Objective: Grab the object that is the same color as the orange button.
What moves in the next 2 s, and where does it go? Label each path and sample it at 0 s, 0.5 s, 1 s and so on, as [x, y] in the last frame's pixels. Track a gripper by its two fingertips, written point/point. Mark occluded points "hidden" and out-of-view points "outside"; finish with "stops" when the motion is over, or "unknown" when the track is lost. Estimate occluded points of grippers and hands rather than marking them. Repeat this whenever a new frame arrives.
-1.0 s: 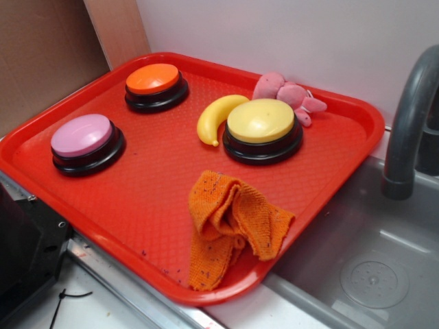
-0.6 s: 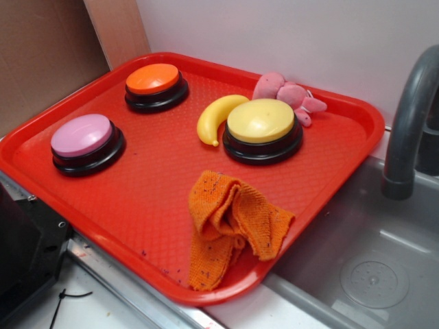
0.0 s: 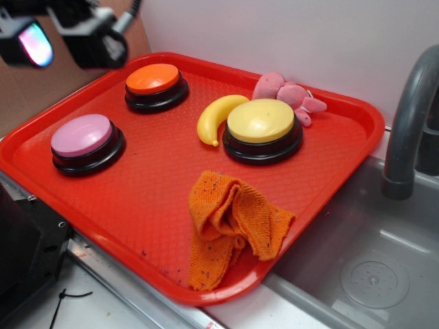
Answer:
orange cloth: [232, 225] [231, 226] [229, 230] [228, 234] [202, 215]
black robot gripper: [40, 66]/[89, 67] [131, 157]/[197, 150] [177, 213]/[235, 202] [201, 229]/[242, 221] [185, 193]/[207, 192]

